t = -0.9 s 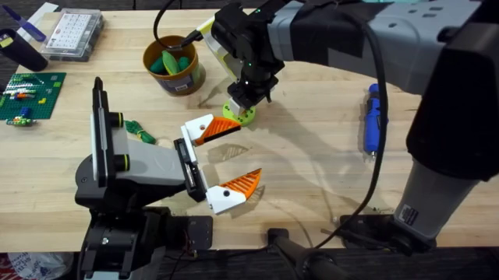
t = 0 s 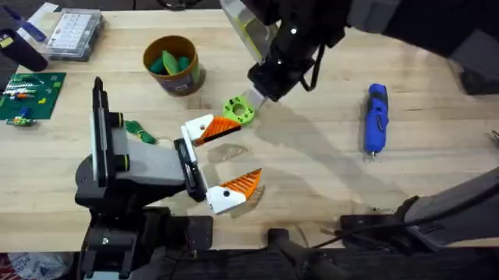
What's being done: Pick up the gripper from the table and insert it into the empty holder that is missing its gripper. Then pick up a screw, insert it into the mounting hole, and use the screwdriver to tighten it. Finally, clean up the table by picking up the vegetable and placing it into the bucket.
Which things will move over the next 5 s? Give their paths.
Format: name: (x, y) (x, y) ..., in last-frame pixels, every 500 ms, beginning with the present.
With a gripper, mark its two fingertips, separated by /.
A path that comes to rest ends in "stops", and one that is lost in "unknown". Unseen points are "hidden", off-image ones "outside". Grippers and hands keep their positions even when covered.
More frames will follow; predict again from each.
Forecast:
robot's right gripper: (261, 102)/(270, 93) (270, 116)/(301, 86) (268, 126)/(296, 98) (247, 114)/(268, 96) (234, 109)/(247, 98) (227, 100)/(238, 91) (228, 106)/(237, 98) (223, 106)/(231, 99) (226, 106)/(228, 103) (227, 104)/(227, 104) (227, 100)/(227, 100)

